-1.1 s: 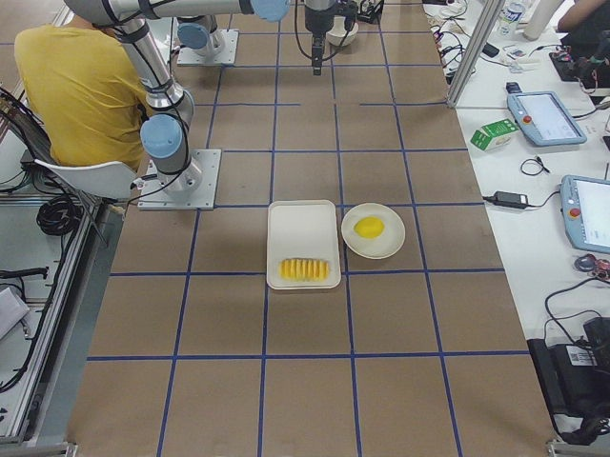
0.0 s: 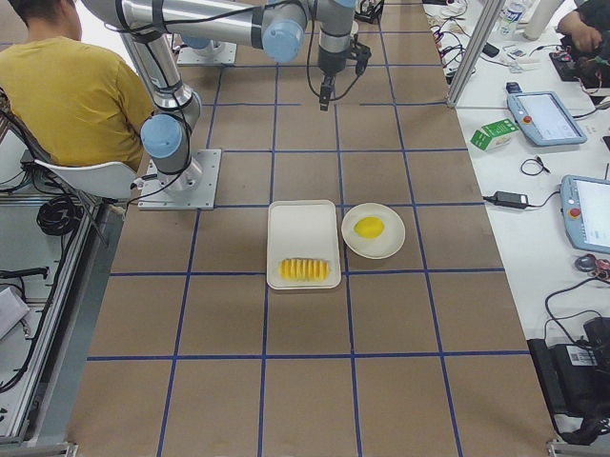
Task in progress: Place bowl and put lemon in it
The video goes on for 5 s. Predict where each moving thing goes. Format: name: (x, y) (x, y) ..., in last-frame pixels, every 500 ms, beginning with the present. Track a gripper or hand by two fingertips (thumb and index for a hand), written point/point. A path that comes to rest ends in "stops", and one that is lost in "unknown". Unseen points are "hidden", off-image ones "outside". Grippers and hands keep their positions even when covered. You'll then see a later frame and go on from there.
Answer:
white bowl: (340, 31) (340, 31) (340, 31) (340, 31) (340, 31) (340, 31) (339, 30) hidden hidden hidden (340, 92)
yellow lemon: (369, 228) (369, 228) (369, 228) (369, 228) (369, 228) (364, 216) (358, 198) (355, 166) (351, 134) (351, 117) (353, 102)
right robot gripper: (323, 110)/(324, 97) (350, 169)/(350, 154) (363, 201)/(362, 186) (368, 219)/(367, 203) (373, 236)/(371, 220) (367, 225)/(367, 210) (360, 206)/(361, 193) (356, 174)/(357, 161) (352, 141)/(353, 129) (351, 123)/(352, 111) (351, 108)/(353, 96)
left robot gripper: outside outside outside outside (339, 29)/(339, 21) (339, 26)/(339, 20) (338, 27)/(338, 23) (338, 40)/(338, 36) (338, 52)/(338, 49) (339, 68)/(339, 63) (339, 78)/(339, 71)

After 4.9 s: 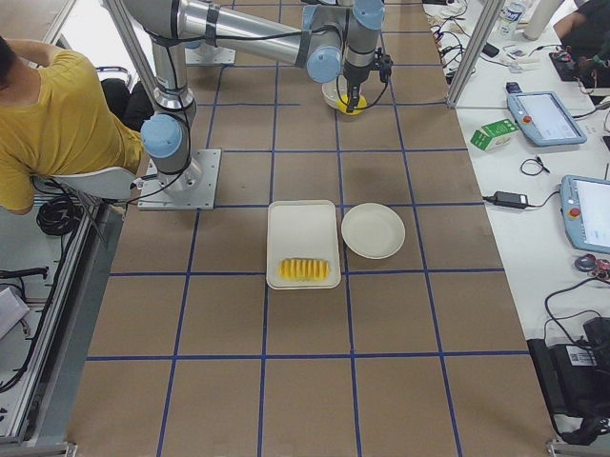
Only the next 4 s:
yellow lemon: (353, 105) (355, 81) (352, 82) (347, 85) (339, 90) stops
right robot gripper: (351, 111)/(353, 99) (353, 89)/(355, 76) (350, 89)/(352, 77) (345, 92)/(347, 80) (337, 96)/(339, 84) (336, 95)/(338, 84) (339, 92)/(340, 81) (336, 89)/(337, 78) (330, 86)/(331, 74)
left robot gripper: (339, 83)/(339, 76) (338, 48)/(338, 40) outside outside outside outside outside outside outside
human hand: outside (26, 32)/(19, 30) (60, 54)/(57, 47) (83, 68)/(80, 59) (91, 72)/(88, 65) (94, 73)/(91, 67) (93, 72)/(90, 67) (86, 73)/(82, 66) (76, 73)/(72, 65)

